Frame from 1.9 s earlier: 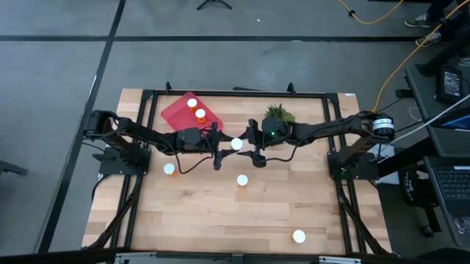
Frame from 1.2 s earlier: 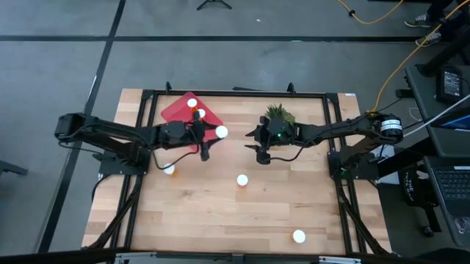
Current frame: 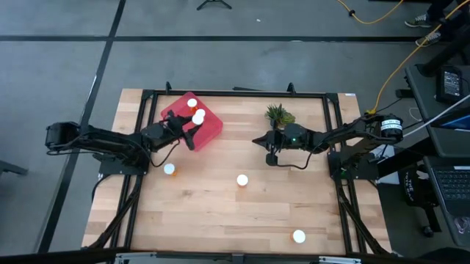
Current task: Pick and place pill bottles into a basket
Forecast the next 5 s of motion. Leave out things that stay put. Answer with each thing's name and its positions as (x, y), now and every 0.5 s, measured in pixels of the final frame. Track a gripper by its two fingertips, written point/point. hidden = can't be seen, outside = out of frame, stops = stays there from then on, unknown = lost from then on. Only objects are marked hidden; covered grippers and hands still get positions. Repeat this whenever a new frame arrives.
orange pill bottle with white cap: (199, 122) (202, 122) (204, 122) (208, 121) (211, 121) (211, 122) stops
robot's left gripper: (198, 117)/(203, 124) (196, 117)/(201, 123) (204, 118)/(209, 124) (204, 117)/(210, 122) (209, 117)/(215, 122) stops

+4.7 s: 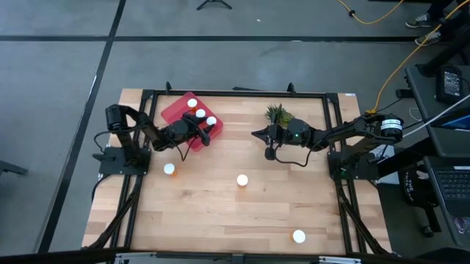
robot's left gripper: (209, 118)/(215, 125) (210, 119)/(216, 126) (210, 119)/(216, 126) (203, 117)/(209, 124) (204, 124)/(206, 131) (208, 130)/(208, 132) (206, 141)/(206, 141) (198, 160)/(198, 160) (184, 191)/(184, 191) (173, 192)/(173, 192) (175, 190)/(175, 190)
robot's right gripper: (252, 134)/(252, 133) (252, 135)/(252, 134) (252, 135)/(252, 134) (252, 135)/(252, 135) (252, 135)/(252, 135) (252, 135)/(252, 134) (252, 135)/(252, 135) (251, 140)/(251, 140) (250, 146)/(250, 145) (250, 155)/(250, 155) (250, 156)/(250, 155)

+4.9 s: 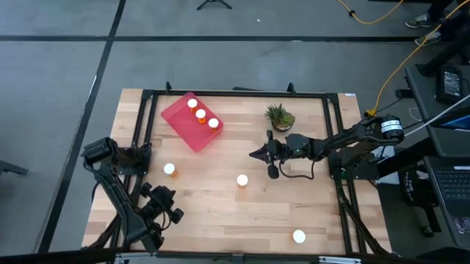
robot's left gripper: (175, 190)/(175, 190) (172, 187)/(178, 193) (169, 186)/(179, 193) (167, 180)/(178, 186) (171, 181)/(181, 187) (169, 180)/(179, 185) (168, 179)/(179, 185) (168, 177)/(178, 183) (168, 177)/(178, 183) (164, 178)/(176, 185) (163, 171)/(176, 176)

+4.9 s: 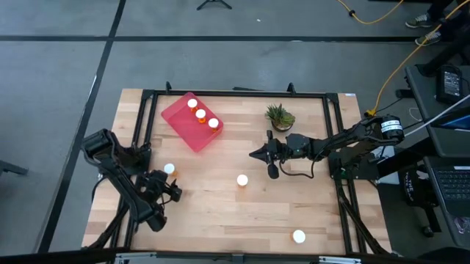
orange pill bottle with white cap: (171, 170) (171, 170) (171, 170) (171, 170) (171, 170) (172, 171) (172, 171) (177, 171) (183, 168) (185, 153) (185, 138)
robot's left gripper: (162, 173)/(175, 179) (163, 169)/(176, 174) (164, 167)/(178, 172) (164, 168)/(177, 173) (166, 169)/(177, 173) (167, 169)/(176, 172) (168, 169)/(176, 172) (169, 170)/(177, 175) (179, 168)/(187, 175) (182, 149)/(189, 156) (180, 134)/(187, 141)

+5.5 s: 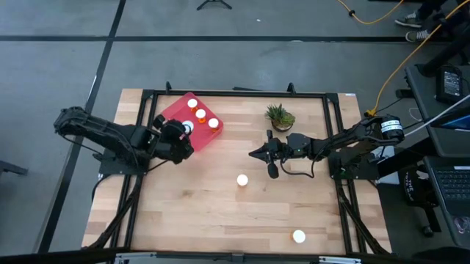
orange pill bottle with white cap: (189, 129) (188, 124) (186, 118) (184, 114) (183, 114) (183, 115) (184, 116) (182, 115) stops
robot's left gripper: (184, 125)/(190, 132) (183, 121)/(189, 128) (182, 114)/(188, 120) (180, 110)/(186, 115) (179, 113)/(185, 118) (180, 113)/(185, 118) (179, 113)/(185, 118) (179, 113)/(184, 118) (177, 113)/(182, 118) stops

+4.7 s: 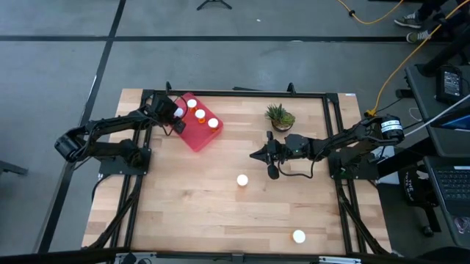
robot's left gripper: (175, 115)/(181, 119) (175, 115)/(181, 119) (175, 114)/(181, 119) (174, 114)/(182, 119) (175, 116)/(183, 122) (172, 113)/(180, 120) (172, 109)/(179, 116) (196, 114)/(199, 123) (212, 142)/(212, 150) (212, 162)/(210, 170) (216, 157)/(216, 169)
robot's right gripper: (250, 157)/(250, 156) (250, 157)/(250, 156) (250, 157)/(250, 156) (250, 157)/(250, 156) (250, 157)/(250, 156) (250, 157)/(250, 156) (250, 157)/(250, 156) (250, 156)/(250, 156) (255, 153)/(255, 152) (273, 147)/(273, 147) (276, 149)/(276, 149)

